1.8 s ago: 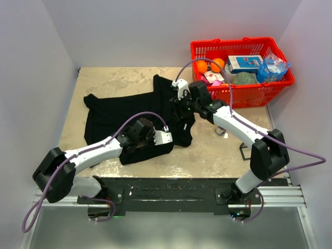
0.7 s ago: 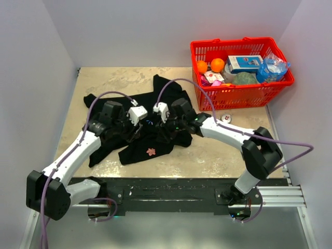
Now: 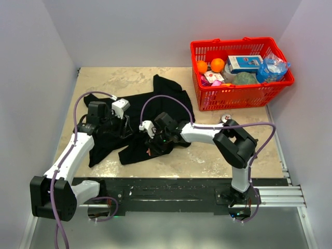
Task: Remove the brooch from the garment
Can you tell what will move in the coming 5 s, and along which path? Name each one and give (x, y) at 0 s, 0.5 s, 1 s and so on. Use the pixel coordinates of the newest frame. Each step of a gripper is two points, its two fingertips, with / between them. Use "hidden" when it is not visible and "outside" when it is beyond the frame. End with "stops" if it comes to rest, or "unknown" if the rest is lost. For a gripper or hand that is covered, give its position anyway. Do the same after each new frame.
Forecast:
robot's left gripper: (127, 128)/(133, 132) (128, 128)/(134, 131) (128, 128)/(134, 131) (129, 128)/(134, 131) (129, 128)/(134, 131) (128, 128)/(134, 131) (128, 128)/(134, 131) (128, 128)/(134, 131) (128, 128)/(133, 131) (129, 126)/(135, 129) (132, 119)/(137, 121)
robot's right gripper: (151, 155)/(154, 148) (149, 154)/(152, 146) (149, 144)/(150, 140) (151, 145)/(151, 141) (153, 150)/(152, 143) (153, 152)/(151, 146) (151, 149)/(150, 145) (150, 146)/(150, 145) (150, 141)/(150, 140) (162, 128)/(162, 128) (221, 128)/(221, 128)

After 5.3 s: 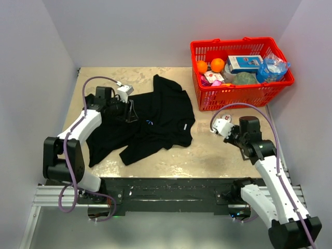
robot's left gripper: (133, 116)/(138, 118) (135, 113)/(140, 115) (136, 104)/(141, 107) (136, 107)/(141, 109) (136, 107)/(141, 109) (138, 109)/(143, 111) (139, 112)/(144, 114) (138, 112)/(143, 114) (138, 112)/(143, 114) (138, 112)/(143, 114) (138, 100)/(145, 103)
robot's right gripper: (236, 135)/(236, 135) (262, 133)/(262, 133) (260, 149)/(260, 149) (255, 153)/(255, 153) (252, 149)/(252, 149) (251, 149)/(251, 148) (250, 147)/(250, 147) (250, 149)/(250, 149) (248, 155)/(252, 150) (244, 147)/(256, 134) (203, 98)/(219, 85)

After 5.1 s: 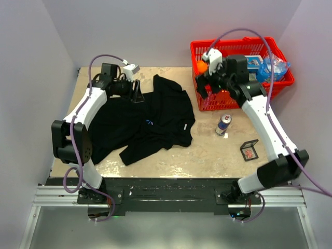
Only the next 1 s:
robot's left gripper: (138, 97)/(145, 100) (120, 82)/(134, 88) (107, 70)/(124, 76)
robot's right gripper: (198, 89)/(213, 78) (194, 70)/(212, 65) (196, 63)/(216, 58)

